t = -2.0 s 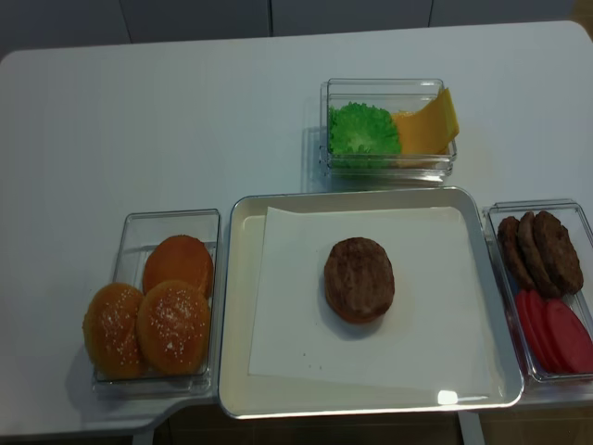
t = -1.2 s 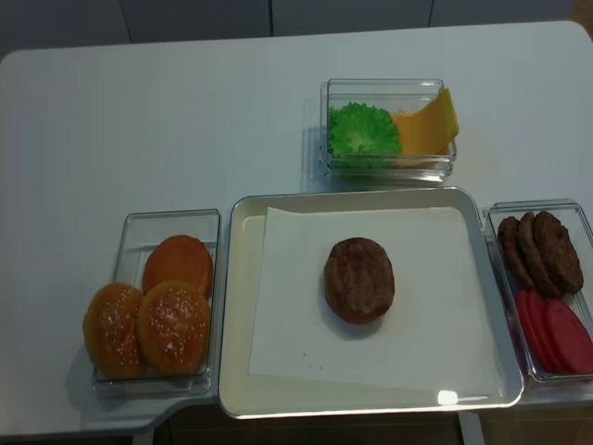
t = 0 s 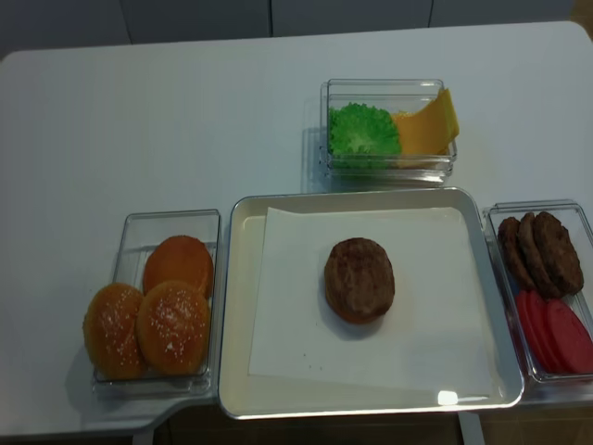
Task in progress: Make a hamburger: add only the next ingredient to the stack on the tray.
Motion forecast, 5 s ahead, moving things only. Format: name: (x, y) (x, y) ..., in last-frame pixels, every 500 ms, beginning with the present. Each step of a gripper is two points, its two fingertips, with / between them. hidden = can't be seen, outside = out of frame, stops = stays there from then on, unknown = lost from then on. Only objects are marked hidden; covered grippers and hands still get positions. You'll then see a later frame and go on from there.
yellow cheese slice: (435, 126) (435, 126) (435, 126) (435, 126) (435, 126) (435, 126) (435, 126) (436, 123) (438, 114) (447, 92) (452, 73)
black robot gripper: outside outside (522, 153)/(550, 184) (490, 143)/(517, 164) (458, 134)/(483, 144) (446, 127)/(465, 132) (448, 125)/(457, 128) (450, 119)/(454, 122) (452, 105)/(457, 108) (459, 74)/(463, 77) (464, 52)/(469, 55)

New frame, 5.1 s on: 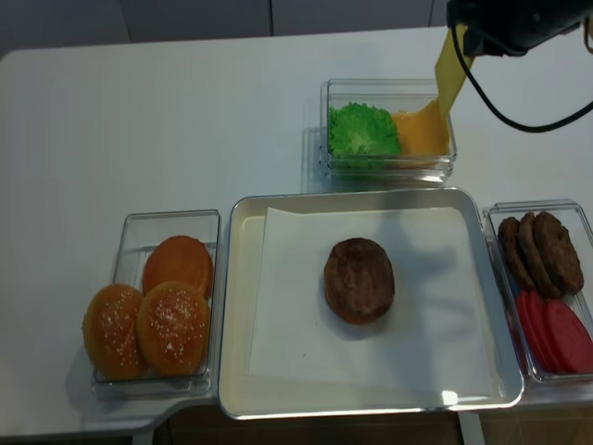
yellow cheese slice: (453, 70) (449, 67) (432, 133) (382, 201) (334, 254) (344, 268) (353, 275) (355, 277) stops
black robot gripper: (465, 47)/(470, 50) (463, 53)/(468, 57) (443, 119)/(448, 123) (390, 185)/(395, 190) (341, 237)/(346, 241) (355, 244)/(359, 248) (368, 252)/(372, 256) (373, 258)/(385, 264) (378, 265)/(397, 271) (410, 246)/(431, 257) (497, 223)/(521, 241)

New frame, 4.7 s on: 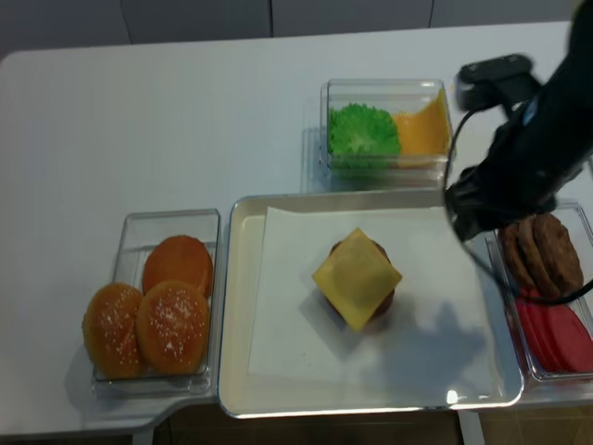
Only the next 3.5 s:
black robot gripper: (450, 211)/(466, 234) (530, 232)/(561, 246) outside outside outside outside outside outside

